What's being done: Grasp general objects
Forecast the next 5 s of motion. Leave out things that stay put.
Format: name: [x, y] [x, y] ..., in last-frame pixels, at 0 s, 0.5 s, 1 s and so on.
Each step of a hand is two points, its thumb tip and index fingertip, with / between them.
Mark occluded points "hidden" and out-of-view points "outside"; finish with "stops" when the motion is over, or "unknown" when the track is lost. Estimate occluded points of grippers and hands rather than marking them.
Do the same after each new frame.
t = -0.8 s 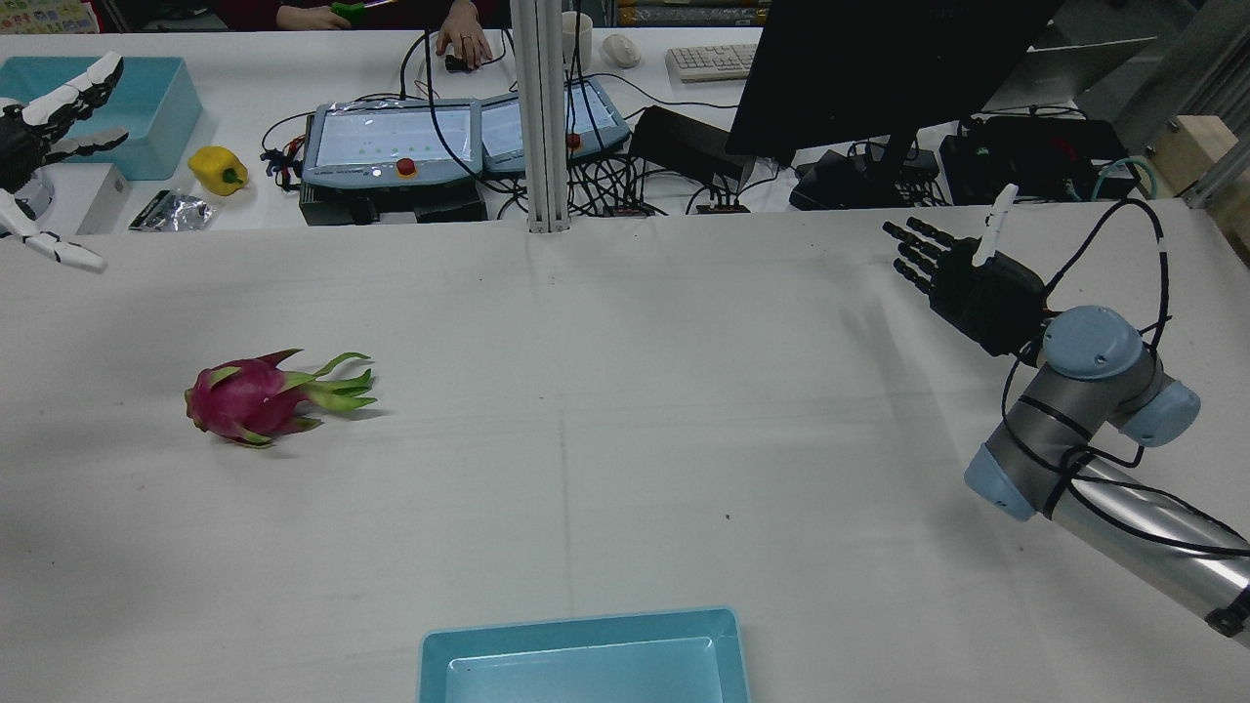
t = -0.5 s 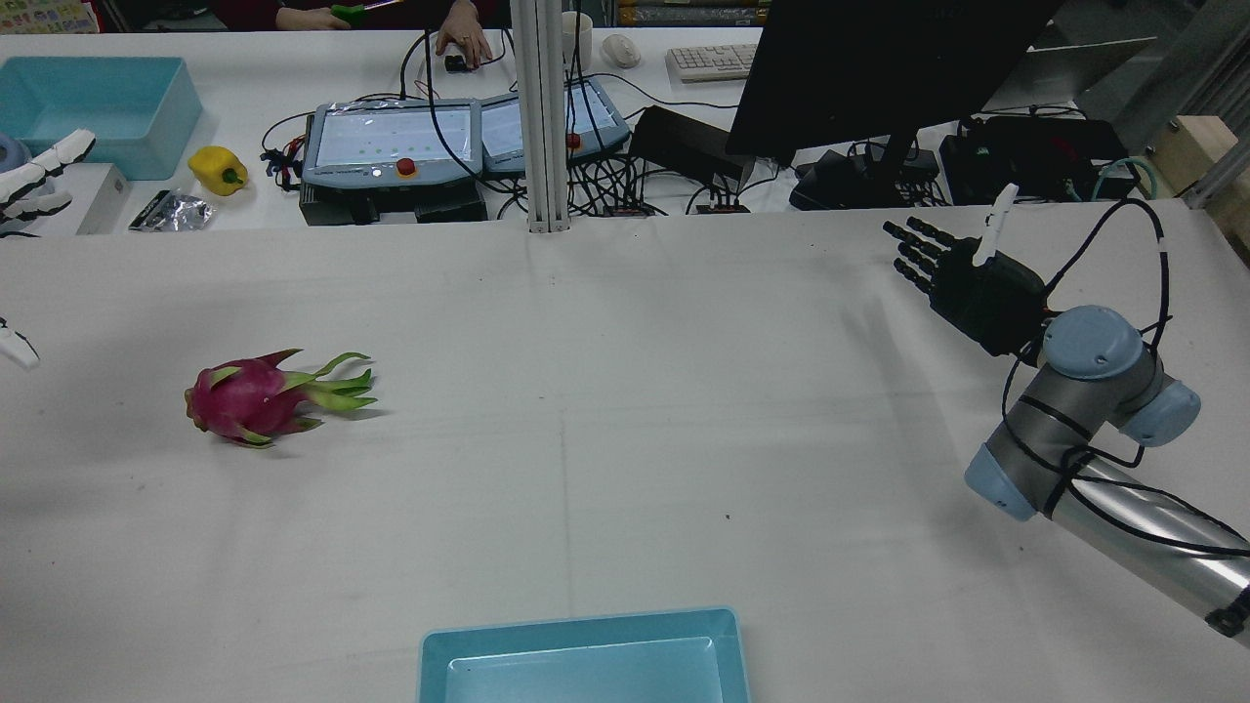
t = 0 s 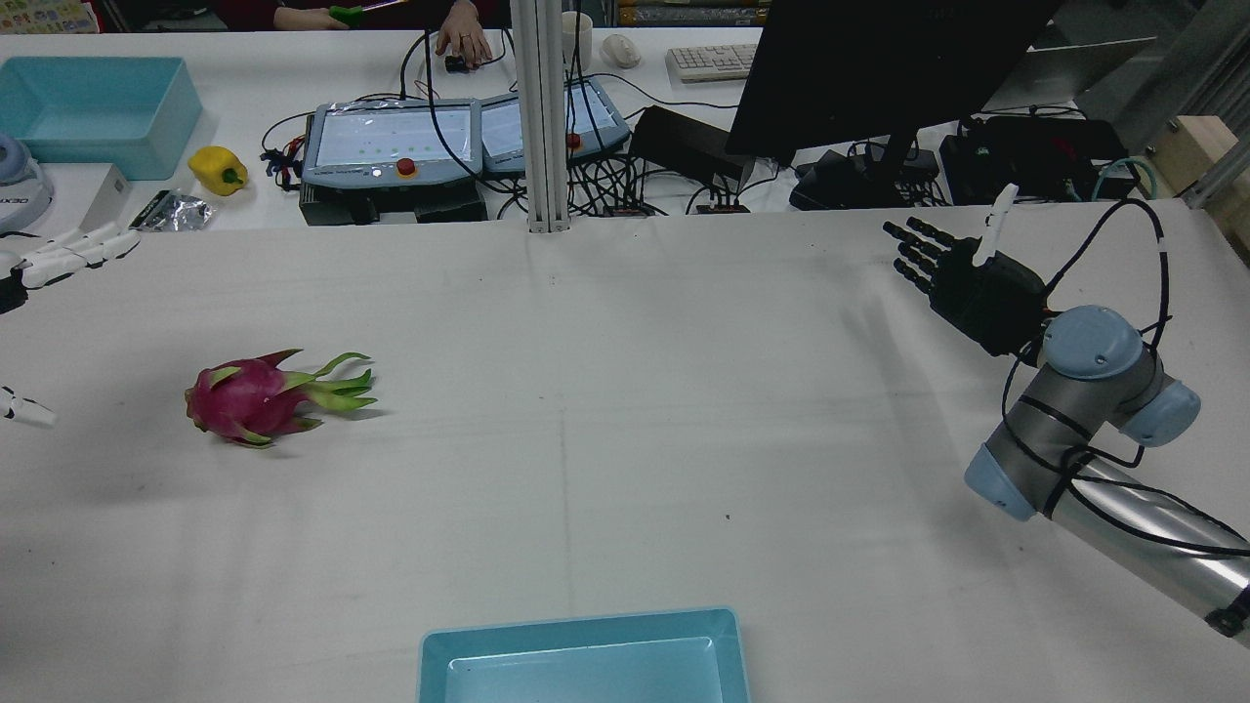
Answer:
left white robot hand: [55, 420]/[137, 240] [148, 456]/[239, 276] [212, 477]/[304, 300] [224, 472]/[304, 302] [236, 467]/[303, 304] [245, 463]/[303, 305] [251, 459]/[305, 306] [265, 465]/[314, 318] [278, 456]/[322, 328] [248, 433]/[312, 325] [252, 424]/[310, 365]

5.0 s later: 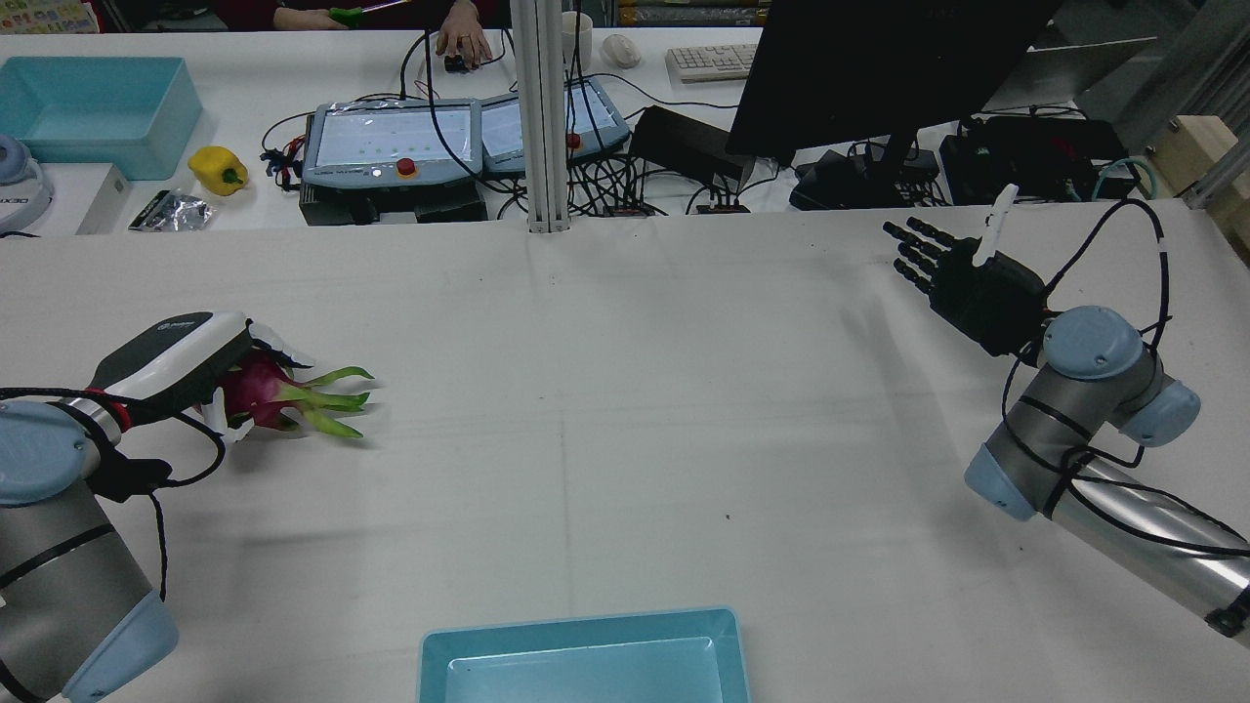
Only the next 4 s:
pink dragon fruit with green leaves: [275, 392] [373, 396] [471, 399] [568, 402] [637, 533] [660, 615] [679, 674] [672, 698] [657, 696]
left white robot hand: [252, 424]/[310, 365] [344, 427]/[409, 375] [436, 430]/[507, 384] [528, 433]/[605, 394] [591, 563]/[676, 533] [613, 644]/[699, 619] [596, 695]/[737, 678] [612, 701]/[772, 590] [602, 701]/[759, 551]

